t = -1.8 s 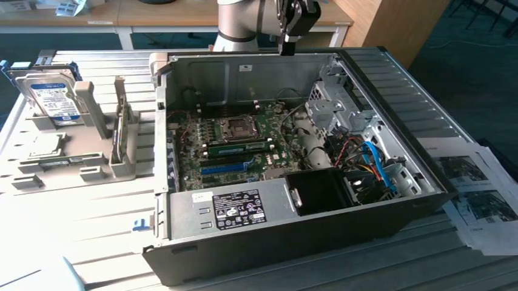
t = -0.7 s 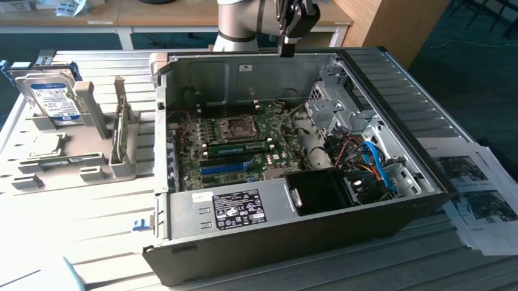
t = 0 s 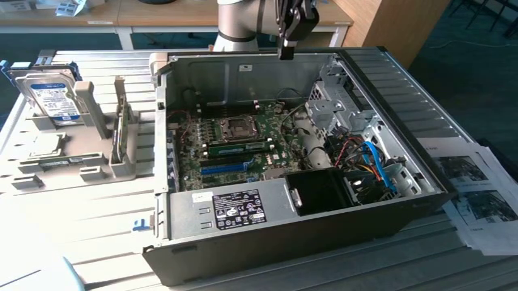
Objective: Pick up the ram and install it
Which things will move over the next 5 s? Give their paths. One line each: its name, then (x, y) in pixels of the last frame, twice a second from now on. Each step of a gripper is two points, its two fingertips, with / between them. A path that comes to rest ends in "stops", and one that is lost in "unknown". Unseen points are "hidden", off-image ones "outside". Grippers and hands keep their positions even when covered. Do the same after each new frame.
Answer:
gripper: (304, 64)/(304, 64) (303, 65)/(303, 65) (303, 68)/(303, 68) (302, 70)/(302, 70) (302, 70)/(302, 70) (302, 70)/(302, 70) (301, 73)/(301, 73) (301, 76)/(301, 76) (300, 78)/(300, 78) stops

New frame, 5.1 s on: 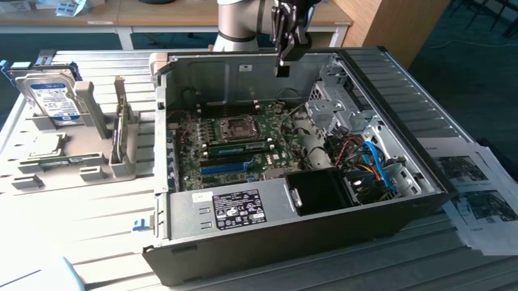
gripper: (299, 82)/(299, 82) (299, 83)/(299, 84) (298, 86)/(298, 86) (297, 89)/(297, 89) (297, 91)/(297, 91) (296, 94)/(296, 94) (295, 96)/(295, 96) (294, 100)/(294, 100) (293, 103)/(293, 103) (293, 106)/(293, 106) (292, 110)/(292, 110)

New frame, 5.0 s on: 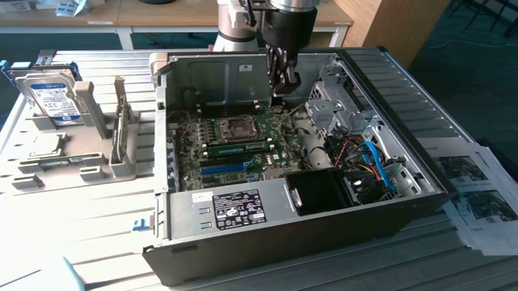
gripper: (292, 110)/(292, 110) (291, 113)/(291, 113) (290, 117)/(290, 117) (289, 120)/(289, 120) (288, 123)/(288, 123) (287, 125)/(288, 125) (287, 126)/(287, 126) (287, 127)/(287, 127) (286, 130)/(286, 130) (285, 134)/(285, 134) (285, 135)/(285, 135)

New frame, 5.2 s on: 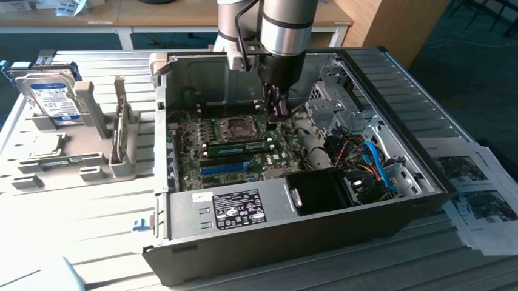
gripper: (285, 135)/(285, 135) (285, 136)/(285, 136) (284, 137)/(284, 137) (284, 139)/(284, 139) (284, 139)/(284, 139) (284, 140)/(284, 140) (283, 142)/(283, 142) stops

